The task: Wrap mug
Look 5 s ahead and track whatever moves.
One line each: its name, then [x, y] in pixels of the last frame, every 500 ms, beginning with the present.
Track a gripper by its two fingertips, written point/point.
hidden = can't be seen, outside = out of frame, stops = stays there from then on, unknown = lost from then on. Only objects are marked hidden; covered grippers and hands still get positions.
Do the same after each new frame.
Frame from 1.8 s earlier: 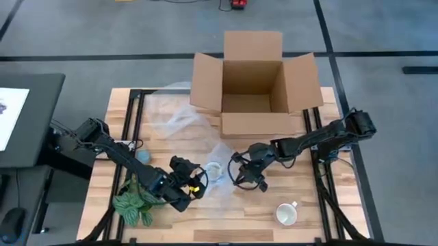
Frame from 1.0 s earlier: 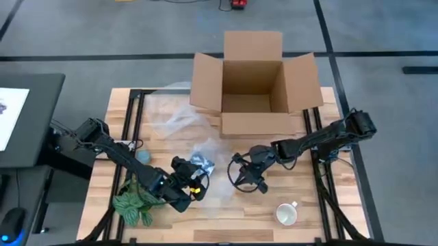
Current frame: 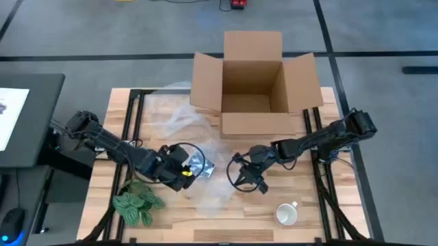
blue patterned mug: [201, 165] [201, 166] [205, 165] [206, 166] [211, 165] [210, 169] [211, 171] [211, 171] stops
left gripper: [192, 167]/[185, 155] [192, 166]/[187, 156] [195, 163]/[192, 158] [199, 164]/[196, 160] [207, 166]/[204, 162] [213, 171]/[210, 168] [219, 173]/[216, 170] [219, 173]/[216, 170] [217, 173]/[214, 170] [214, 172]/[211, 170] [213, 173]/[210, 170]
right gripper: [235, 186]/[233, 184] [235, 186]/[233, 184] [235, 186]/[234, 184] [236, 186]/[235, 184] [238, 188]/[236, 186] [243, 194]/[241, 192] stops

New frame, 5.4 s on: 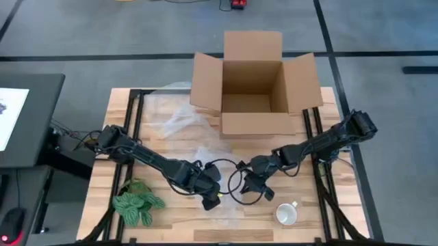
left gripper: [216, 173]/[213, 169] [222, 168]/[218, 165] [222, 169]/[218, 166] [219, 173]/[214, 169] [221, 186]/[216, 179] [229, 205]/[224, 195] [222, 185]/[214, 175] [222, 176]/[212, 166] stops
right gripper: [242, 194]/[240, 192] [242, 194]/[240, 192] [234, 183]/[232, 181] [232, 174]/[230, 172] [232, 169]/[230, 167] [232, 167]/[230, 165] [233, 167]/[231, 165] [233, 170]/[231, 167] [235, 172]/[233, 169] [235, 174]/[231, 169] [232, 179]/[227, 173]

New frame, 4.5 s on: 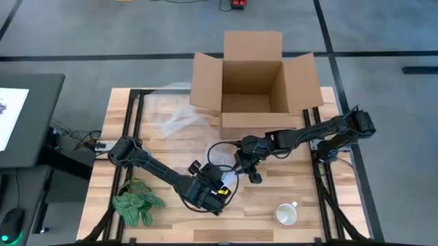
left gripper: [222, 175]/[213, 166] [222, 174]/[213, 166] [222, 174]/[213, 166] [220, 178]/[211, 170] [219, 181]/[210, 174] [218, 180]/[209, 173] [218, 178]/[209, 171] [216, 179]/[207, 172] [213, 181]/[205, 174] [210, 185]/[202, 177] [205, 193]/[198, 186]
right gripper: [235, 174]/[231, 169] [232, 179]/[227, 173] [228, 182]/[223, 176] [225, 178]/[221, 172] [222, 174]/[219, 168] [222, 173]/[219, 166] [222, 172]/[219, 166] [222, 172]/[218, 166] stops

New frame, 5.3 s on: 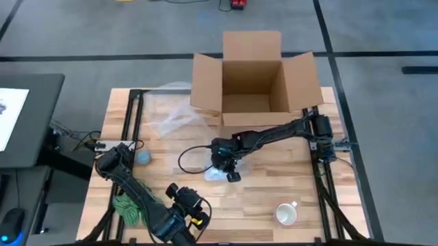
blue patterned mug: [217, 172] [215, 172] [213, 172] [211, 173] [208, 174] [204, 176] [206, 176] stops
left gripper: [201, 198]/[195, 191] [201, 198]/[195, 191] [201, 198]/[195, 191] [201, 198]/[195, 191] [201, 199]/[195, 191] [201, 201]/[194, 193] [198, 203]/[191, 195] [195, 205]/[189, 198] [194, 205]/[188, 198] [194, 205]/[188, 198] [203, 196]/[193, 187]
right gripper: [220, 172]/[215, 166] [220, 171]/[214, 165] [219, 170]/[214, 165] [216, 175]/[210, 169] [212, 175]/[207, 170] [208, 173]/[203, 168] [206, 175]/[201, 170] [205, 177]/[200, 172] [214, 181]/[209, 175] [226, 186]/[222, 179] [247, 180]/[245, 174]

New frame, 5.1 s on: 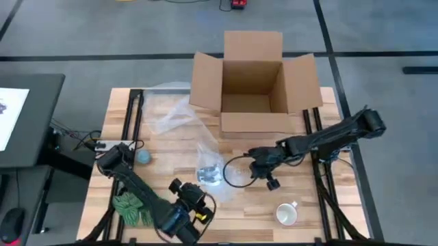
left gripper: [205, 193]/[194, 184] [209, 184]/[199, 174] [212, 178]/[202, 169] stops
right gripper: [252, 178]/[250, 173] [239, 177]/[237, 172] [228, 177]/[226, 172] [223, 177]/[221, 172] [223, 178]/[221, 173] [228, 184]/[226, 179] [225, 182]/[223, 178] [225, 177]/[223, 174] [227, 171]/[226, 169] [228, 167]/[227, 164] [227, 165]/[225, 162]

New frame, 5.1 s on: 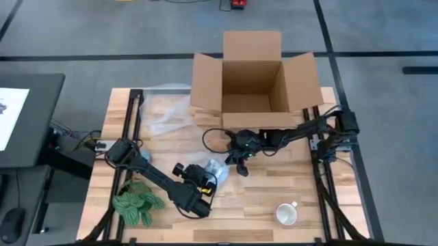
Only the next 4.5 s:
blue patterned mug: [215, 174] [217, 178] [219, 181] [220, 182] [221, 183] stops
right gripper: [227, 165]/[225, 161] [228, 174]/[226, 171] [229, 180]/[226, 175] [229, 177]/[226, 173] [229, 175]/[226, 171] [237, 176]/[234, 172] [243, 177]/[241, 174] [234, 178]/[232, 175] [232, 180]/[230, 176] [236, 176]/[234, 173]

